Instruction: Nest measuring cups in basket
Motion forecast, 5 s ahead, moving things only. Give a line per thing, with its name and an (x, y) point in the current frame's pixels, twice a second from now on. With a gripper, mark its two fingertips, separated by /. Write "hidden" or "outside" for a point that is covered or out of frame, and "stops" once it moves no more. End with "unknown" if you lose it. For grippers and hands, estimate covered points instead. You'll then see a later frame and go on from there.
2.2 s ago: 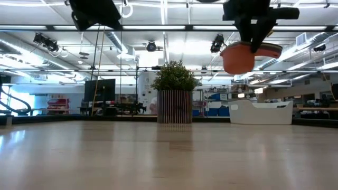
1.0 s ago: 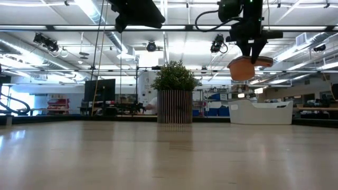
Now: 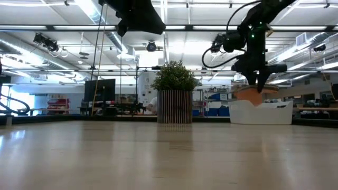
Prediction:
stack of nested measuring cups, orange outermost: (253, 94) (253, 102) (253, 107) (252, 111) stops
robot's right gripper: (259, 90)/(253, 89) (255, 97)/(250, 95) (257, 103)/(251, 102) (260, 110)/(254, 108) (260, 110)/(254, 108) (261, 109)/(254, 106) (256, 109)/(250, 107) (258, 108)/(251, 105) (255, 106)/(249, 104) (254, 98)/(248, 96) (248, 76)/(243, 76)

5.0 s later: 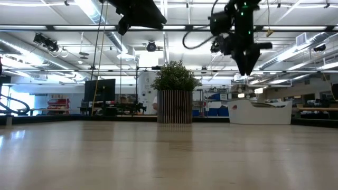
robot's left gripper: (164, 28)/(167, 23) (154, 18)/(156, 13) (142, 15)/(144, 10) outside outside outside outside (72, 3)/outside (83, 38)/(79, 35) (85, 47)/(82, 44) (83, 48)/(80, 45)
robot's right gripper: (248, 76)/(243, 76) (245, 47)/(241, 49) (253, 4)/(250, 10) outside outside outside outside (269, 6)/(262, 16) (256, 41)/(252, 47) (251, 52)/(248, 56) (254, 55)/(251, 59)

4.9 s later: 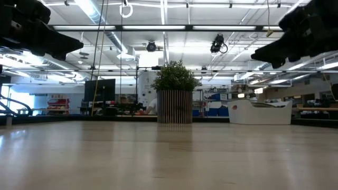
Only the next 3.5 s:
robot's left gripper: (84, 48)/(80, 46) (83, 47)/(78, 46) (83, 48)/(78, 46) (84, 42)/(80, 38) stops
robot's right gripper: (254, 52)/(250, 56) (255, 61)/(252, 64) (256, 67)/(253, 70) stops

